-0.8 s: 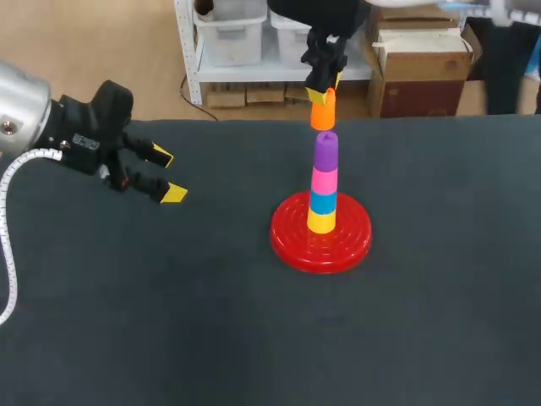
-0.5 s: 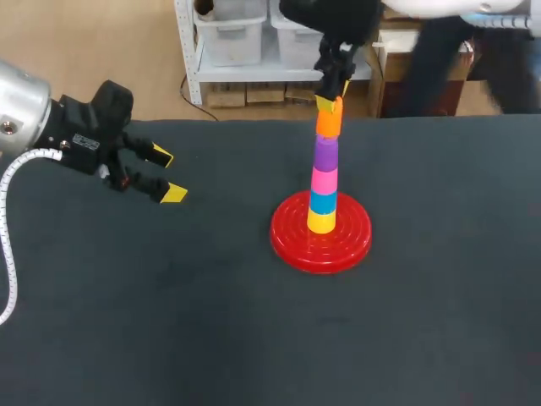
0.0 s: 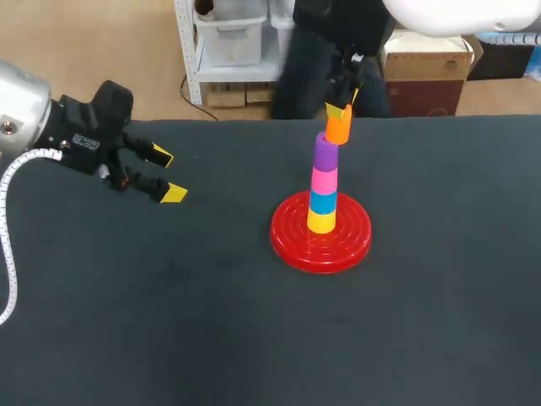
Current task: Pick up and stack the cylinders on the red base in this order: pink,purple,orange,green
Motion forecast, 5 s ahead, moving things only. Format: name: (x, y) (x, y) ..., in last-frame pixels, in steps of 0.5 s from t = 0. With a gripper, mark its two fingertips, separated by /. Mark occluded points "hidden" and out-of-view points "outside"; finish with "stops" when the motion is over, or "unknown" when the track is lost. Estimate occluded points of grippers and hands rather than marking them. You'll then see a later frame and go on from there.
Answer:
orange cylinder: (339, 124) (330, 119) (325, 125) (330, 132) stops
robot's right gripper: (336, 116)/(344, 105) (327, 111)/(334, 101) (321, 117)/(328, 107) (326, 125)/(333, 114) (316, 125)/(325, 113) (336, 95)/(362, 72) (360, 122)/(395, 103) (340, 139)/(373, 122) (320, 145)/(350, 128) (318, 154)/(345, 138) (321, 157)/(341, 144)

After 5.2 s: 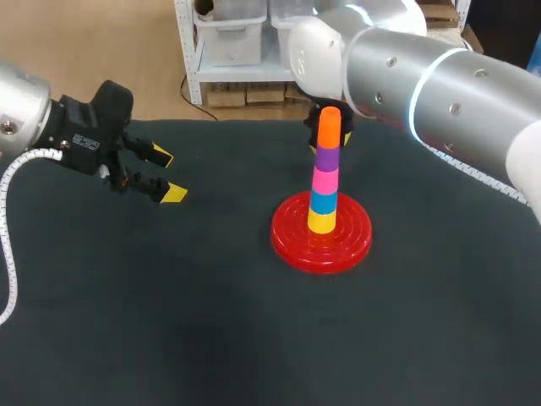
green cylinder: hidden hidden hidden hidden (336, 85) (340, 85) (344, 85) (336, 94) (335, 94) (329, 96) (335, 104)
robot's right gripper: (321, 156)/(340, 144) (324, 156)/(338, 147) (326, 154)/(335, 149) (325, 113)/(333, 107) (334, 77)/(341, 68) (352, 83)/(358, 73) (340, 79)/(345, 68) (333, 89)/(336, 77) (332, 89)/(336, 77) (323, 91)/(327, 80) (330, 101)/(334, 91)

